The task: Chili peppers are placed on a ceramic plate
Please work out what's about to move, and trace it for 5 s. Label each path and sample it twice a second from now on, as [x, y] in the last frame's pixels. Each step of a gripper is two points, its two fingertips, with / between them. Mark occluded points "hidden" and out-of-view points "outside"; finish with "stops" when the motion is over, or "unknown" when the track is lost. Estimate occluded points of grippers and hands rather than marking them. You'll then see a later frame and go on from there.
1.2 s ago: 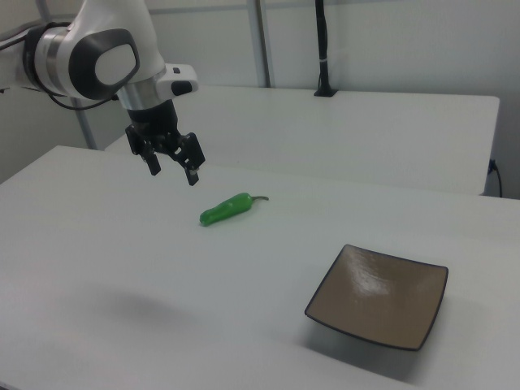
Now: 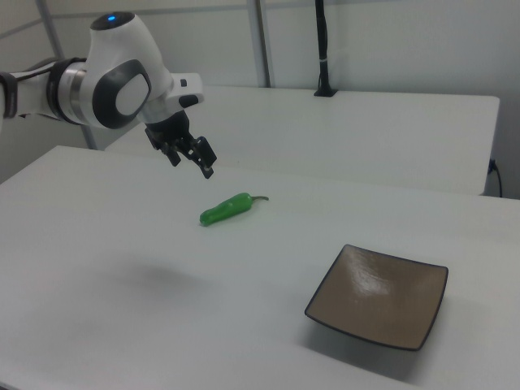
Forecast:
green chili pepper: [228, 209] [228, 209] [228, 209] [228, 208] [227, 207] [227, 205] [239, 199] [251, 192] [269, 192] [301, 211] [332, 230]
gripper: [209, 175]/[179, 164] [210, 178]/[187, 162] [219, 192]/[203, 171] [222, 209]/[209, 189] [227, 212]/[214, 192] [229, 214]/[221, 202] [229, 211]/[224, 204] [246, 197]/[239, 191] [274, 193]/[264, 190] [321, 208]/[308, 207] [340, 236]/[326, 235]

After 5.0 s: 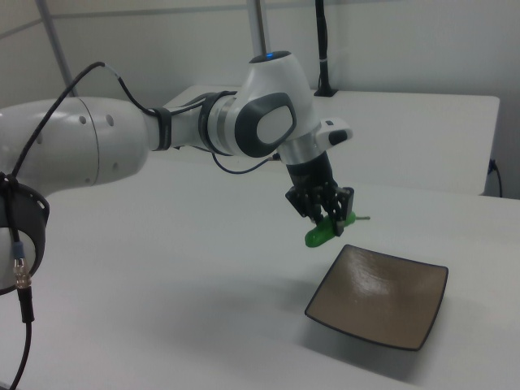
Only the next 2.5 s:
green chili pepper: [331, 229] [348, 253] [364, 276] [379, 298] stops
gripper: [341, 234]/[326, 233] [358, 238]/[324, 237] [352, 236]/[312, 233] [297, 203]/[258, 195] [233, 179]/[193, 172] [201, 178]/[162, 173]

